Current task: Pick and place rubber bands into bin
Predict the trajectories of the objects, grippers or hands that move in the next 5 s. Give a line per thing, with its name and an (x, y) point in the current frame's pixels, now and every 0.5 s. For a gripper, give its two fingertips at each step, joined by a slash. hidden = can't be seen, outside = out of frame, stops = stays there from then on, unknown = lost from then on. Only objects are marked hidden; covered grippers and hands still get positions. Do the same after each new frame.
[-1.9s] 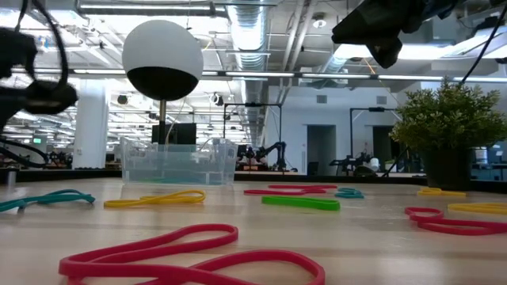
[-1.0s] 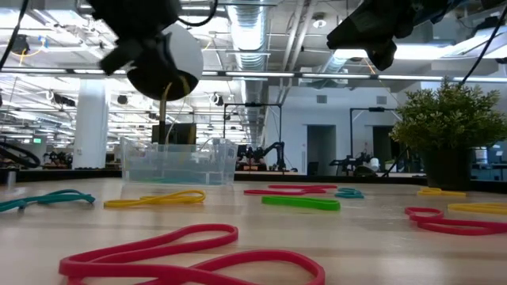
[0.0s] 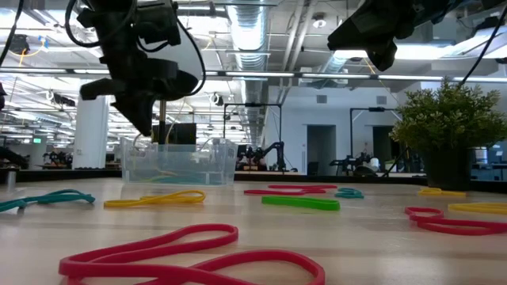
yellow rubber band: (154, 158) (154, 154) (156, 154) (158, 161) (156, 171) (140, 177) stops
clear plastic bin: (179, 163) (179, 163) (179, 163) (177, 162) (172, 160) (156, 161) stops
robot's left gripper: (147, 136)/(147, 136) (150, 135)/(150, 135) (156, 133)/(155, 134) (152, 168)/(152, 168) (150, 175)/(149, 176) (133, 179)/(128, 180) (133, 158)/(128, 159) (116, 134)/(109, 133) (117, 115)/(107, 111) (90, 152)/(80, 152) (63, 207)/(49, 209)

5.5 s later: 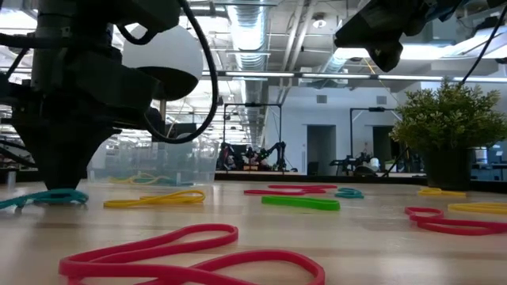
teal rubber band: (41, 199) (105, 96) (156, 85) (168, 142) (176, 174) (177, 176) stops
robot's left gripper: (59, 197)/(57, 197) (116, 81)/(116, 81) (156, 81)/(156, 81) (169, 135)/(169, 135) (173, 170)/(173, 170) (181, 170)/(181, 170) (177, 168)/(173, 170) (174, 106)/(169, 105) (142, 55)/(136, 50) (69, 127)/(60, 126) (71, 145)/(62, 144)
robot's right gripper: (336, 38)/(335, 43) (336, 38)/(335, 43) (336, 39)/(335, 44) (336, 39)/(335, 44) (336, 39)/(335, 44) (336, 39)/(335, 44) (336, 39)/(335, 44) (336, 39)/(335, 44) (336, 39)/(335, 44) (336, 39)/(335, 44) (343, 76)/(343, 80)

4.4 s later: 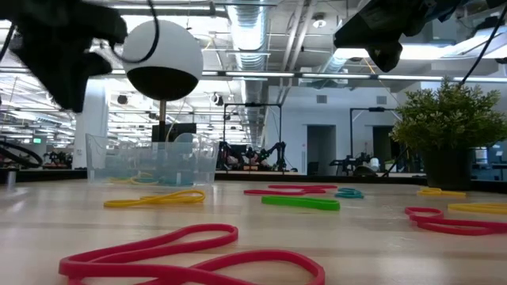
yellow rubber band: (441, 192) (441, 192) (441, 192) (441, 192) (441, 192) (441, 192) (390, 164) (305, 116) (234, 82) (218, 107) (202, 132)
robot's left gripper: (78, 112)/(69, 110) (71, 145)/(62, 144) (83, 143)/(75, 143) (84, 142)/(76, 143) (84, 142)/(76, 143) (84, 142)/(76, 143) (83, 142)/(75, 143) (46, 149)/(39, 151) stops
robot's right gripper: (336, 39)/(335, 44) (332, 54)/(332, 59) (410, 150)/(412, 150) (433, 184)/(436, 183) (431, 195)/(434, 193) (423, 197)/(426, 195) (423, 194)/(423, 194) (340, 138)/(340, 138) (222, 36)/(222, 36) (192, 64)/(192, 64) (183, 112)/(183, 112)

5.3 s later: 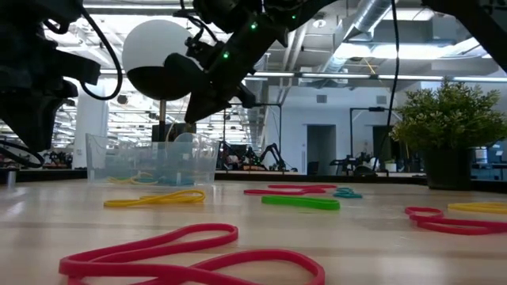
yellow rubber band: (193, 146) (191, 171) (191, 177) stops
teal rubber band: hidden hidden hidden hidden hidden hidden hidden hidden hidden (323, 76) (206, 89)
robot's left gripper: (44, 148)/(37, 150) (44, 148)/(37, 150) (48, 148)/(42, 150) (51, 148)/(44, 150) (51, 148)/(44, 150) (61, 147)/(55, 148) (62, 147)/(55, 148) (63, 147)/(56, 148) (64, 146)/(57, 148) (68, 145)/(61, 147) (68, 145)/(61, 147)
robot's right gripper: (187, 120)/(189, 121) (190, 106)/(194, 107) (270, 53)/(271, 56) (375, 124)/(373, 126) outside outside outside outside outside (310, 39)/(310, 39) (203, 68)/(203, 68)

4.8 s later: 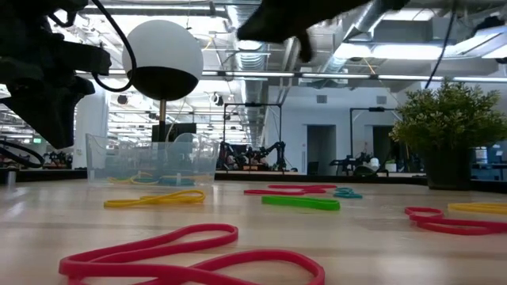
teal rubber band: (231, 57) (170, 136) (163, 157) (165, 171) stops
red rubber band: (456, 222) (456, 222) (456, 222) (456, 222) (456, 222) (456, 222) (456, 222) (456, 222) (455, 222) (454, 222) (381, 183)
robot's right gripper: (235, 35)/(235, 35) (173, 112)/(173, 112) (177, 129)/(177, 129) (181, 133)/(187, 133) (214, 81)/(218, 81) (357, 53)/(356, 57) outside (496, 188)/(479, 188) (501, 214)/(484, 212) outside/(493, 247) (370, 207)/(369, 207)

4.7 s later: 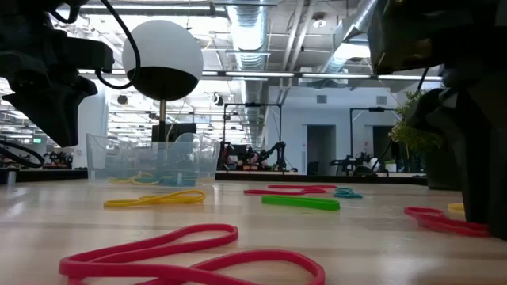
red rubber band: (454, 222) (333, 156) (212, 89) (201, 120) (190, 150) (181, 174) stops
green rubber band: (301, 203) (292, 202) (284, 201) stops
yellow rubber band: (481, 207) (481, 207) (481, 207) (481, 207) (481, 207) (481, 207) (481, 207) (481, 207) (481, 208) (425, 189) (284, 137)
robot's right gripper: (466, 240)/(453, 235) (291, 145)/(291, 145) (204, 66)/(204, 66) (190, 94)/(190, 94) (188, 130)/(191, 131) (187, 93)/(194, 94) (340, 47)/(341, 54) (482, 177)/(473, 174) (476, 214)/(466, 208) (448, 201)/(447, 201) (277, 59)/(277, 59)

